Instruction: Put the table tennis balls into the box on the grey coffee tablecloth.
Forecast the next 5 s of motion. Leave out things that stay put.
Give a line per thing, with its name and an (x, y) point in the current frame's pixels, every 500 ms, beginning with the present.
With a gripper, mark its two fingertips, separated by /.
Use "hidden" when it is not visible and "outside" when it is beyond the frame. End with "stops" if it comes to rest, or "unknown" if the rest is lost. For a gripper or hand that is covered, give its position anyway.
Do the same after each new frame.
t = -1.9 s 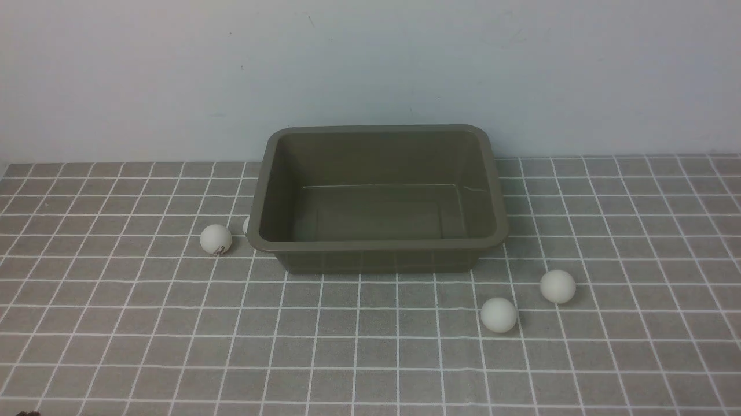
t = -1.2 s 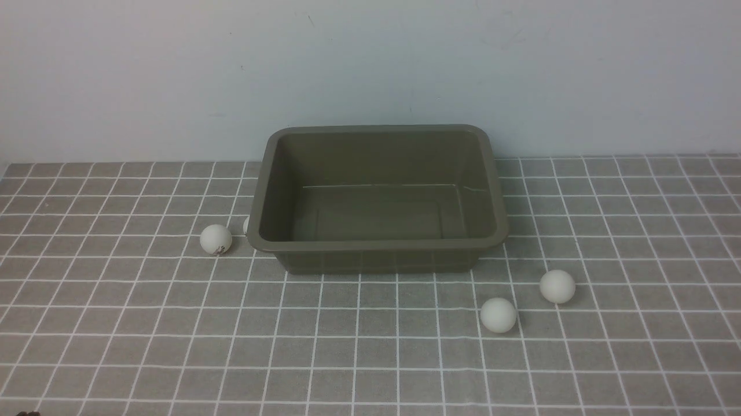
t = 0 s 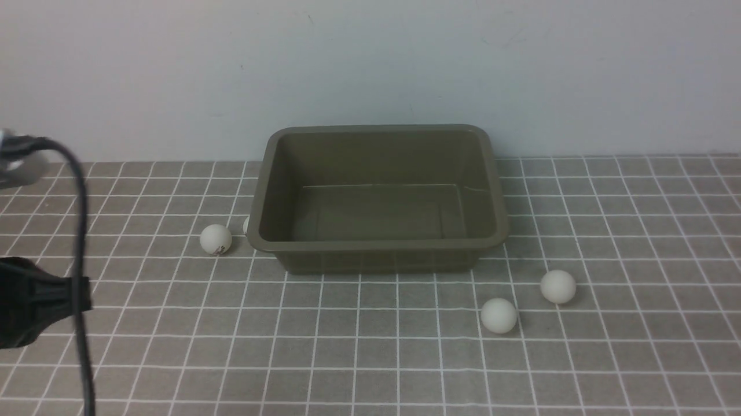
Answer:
white table tennis ball: (215, 239) (215, 239) (214, 239) (215, 218) (306, 177) (350, 234) (372, 232) (395, 230) (403, 232) stops
white table tennis ball: (258, 226) (258, 226) (258, 226) (258, 226) (258, 226) (255, 225) (238, 219) (222, 213) (274, 174) (336, 198) (362, 233)
white table tennis ball: (558, 287) (558, 287) (558, 287) (558, 287) (560, 288) (558, 285) (509, 252) (461, 220) (438, 204) (433, 211) (433, 220)
olive plastic box: (377, 199) (377, 199) (377, 199) (377, 199) (377, 199) (379, 199) (387, 199) (395, 199) stops
robot's left gripper: (62, 294)/(62, 294) (160, 253)/(161, 253) (188, 231)/(224, 230) (177, 214)/(205, 216) (309, 181)/(334, 185) (207, 130)/(215, 131) (217, 210)/(235, 209) (235, 233)/(263, 235) (247, 119)/(270, 120) (310, 174)/(342, 185) (146, 61)/(146, 61)
robot's right gripper: outside outside outside (690, 268)/(704, 268) (554, 280)/(599, 273) (556, 274)/(587, 270) (433, 171)/(462, 168) (458, 160)/(501, 147) (536, 274)/(549, 271) (472, 326)/(518, 316) (506, 236)/(539, 228)

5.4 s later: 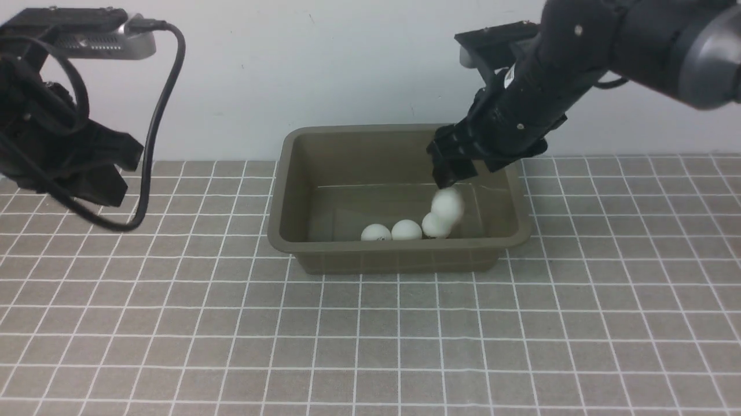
white table tennis ball: (437, 225) (438, 239) (438, 249) stops
white table tennis ball: (448, 206) (427, 196) (413, 188) (424, 187) stops
robot's left gripper: (114, 195)/(114, 195) (107, 183)/(107, 183) (137, 150)/(137, 150) (87, 172)/(87, 172) outside outside outside stops
robot's right gripper: (442, 176)/(485, 164) (604, 105)/(604, 105) outside outside outside outside outside outside outside outside outside

